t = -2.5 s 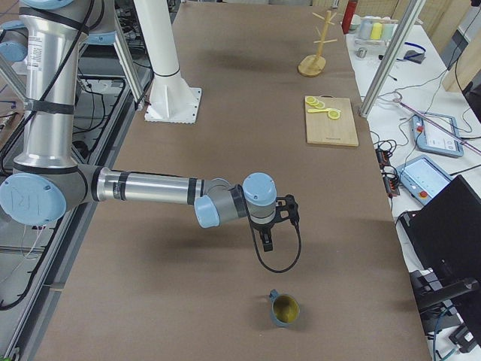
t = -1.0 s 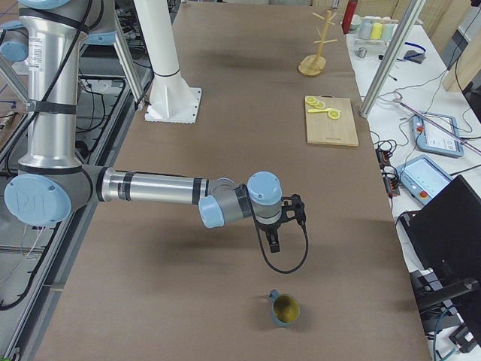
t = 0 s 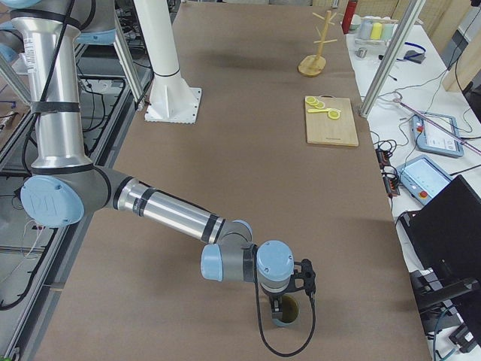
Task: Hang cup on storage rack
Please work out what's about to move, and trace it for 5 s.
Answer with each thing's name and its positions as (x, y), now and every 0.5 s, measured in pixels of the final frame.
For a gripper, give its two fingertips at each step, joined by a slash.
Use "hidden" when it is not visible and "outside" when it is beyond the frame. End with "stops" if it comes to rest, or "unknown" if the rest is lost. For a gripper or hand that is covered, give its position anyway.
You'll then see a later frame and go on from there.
blue cup with yellow interior: (284, 309) hidden hidden hidden hidden hidden hidden hidden hidden hidden (292, 187)
robot's right gripper: (273, 277)/(276, 307) (272, 291)/(275, 322) (278, 300)/(279, 331) (281, 304)/(280, 334) (280, 307)/(276, 335) (278, 308)/(274, 336) (279, 307)/(275, 332) (279, 314)/(277, 325) (294, 295)/(294, 296) (301, 222)/(301, 223) (290, 160)/(290, 161)

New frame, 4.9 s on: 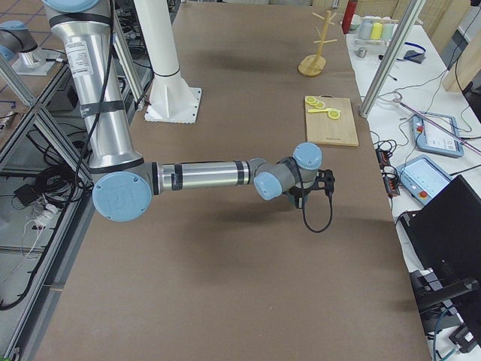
blue cup with yellow interior: (295, 196) (279, 149) (263, 107) (260, 105) stops
robot's left gripper: outside outside outside outside outside outside (279, 10)/(271, 13) (279, 38)/(268, 41) (261, 71)/(249, 74) (258, 83)/(246, 88) (259, 89)/(248, 94)
robot's right gripper: (292, 170)/(292, 171) (275, 122)/(275, 123) (259, 109)/(259, 110) (253, 105)/(253, 106) (255, 106)/(255, 107) (258, 100)/(253, 106) (267, 94)/(257, 107) (276, 123)/(269, 138) (282, 145)/(277, 162) (289, 174)/(287, 192) (288, 190)/(288, 210)

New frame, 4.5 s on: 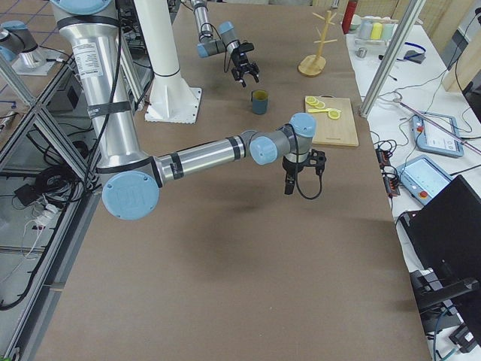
blue cup with yellow interior: (259, 102) (259, 102) (259, 102) (260, 102) (260, 102) (266, 92) (275, 78) (295, 58) (314, 42) (334, 27) (338, 23)
robot's left gripper: (258, 83)/(246, 88) (259, 89)/(248, 94) (260, 91)/(250, 95) (260, 91)/(251, 95) (260, 93)/(252, 97) (257, 93)/(254, 94) (269, 76)/(267, 76) (292, 52)/(291, 52) (313, 36)/(314, 33) (327, 24)/(330, 20) (333, 18)/(336, 14)
robot's right gripper: (289, 174)/(287, 192) (288, 190)/(288, 210) (287, 193)/(287, 213) (286, 195)/(285, 215) (285, 196)/(285, 216) (285, 196)/(285, 217) (285, 196)/(285, 217) (285, 198)/(284, 219) (283, 200)/(282, 221) stops

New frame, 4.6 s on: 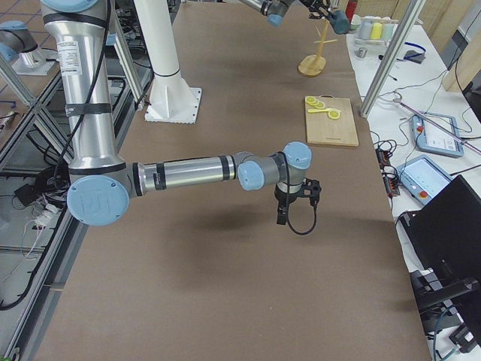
blue cup with yellow interior: (339, 23) (338, 24) (336, 25) (335, 26) (332, 27) stops
robot's left gripper: (330, 21)/(333, 17) (333, 20)/(335, 16) (331, 24)/(333, 20) (328, 24)/(330, 21) (325, 25)/(327, 22) (324, 25)/(326, 22) (322, 26)/(325, 21) (316, 27)/(327, 12) (310, 14)/outside (295, 12)/(303, 2) (289, 8)/(290, 7)
robot's right gripper: (281, 202)/(280, 223) (281, 202)/(279, 223) (281, 202)/(279, 222) (281, 202)/(279, 223) (281, 202)/(280, 222) (281, 201)/(280, 222) (282, 201)/(280, 221) (284, 199)/(283, 219) (289, 196)/(288, 217) (292, 197)/(290, 219) (290, 204)/(288, 227)

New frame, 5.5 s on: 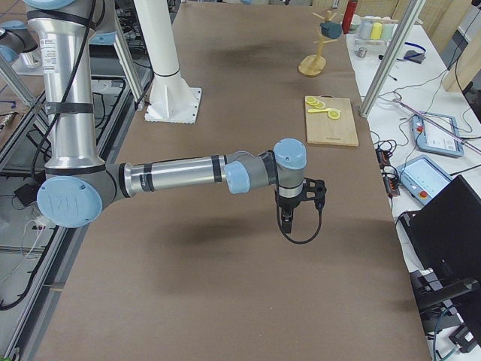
robot's left gripper: (290, 1)/(288, 5) (281, 1)/(280, 5) (275, 2)/(271, 7) (279, 4)/(276, 10) (278, 7)/(276, 13) (272, 7)/(269, 12) (268, 2)/(266, 8) (267, 2)/(265, 8) (269, 2)/(266, 8) (269, 3)/(267, 9) (266, 8)/(264, 14)
robot's right gripper: (288, 208)/(287, 231) (286, 210)/(287, 234) (287, 211)/(290, 235) (282, 220)/(286, 244) (271, 230)/(273, 256) (268, 233)/(270, 259) (266, 234)/(267, 260) (263, 233)/(265, 258) (263, 227)/(264, 253) (259, 219)/(263, 243) (259, 211)/(266, 234)

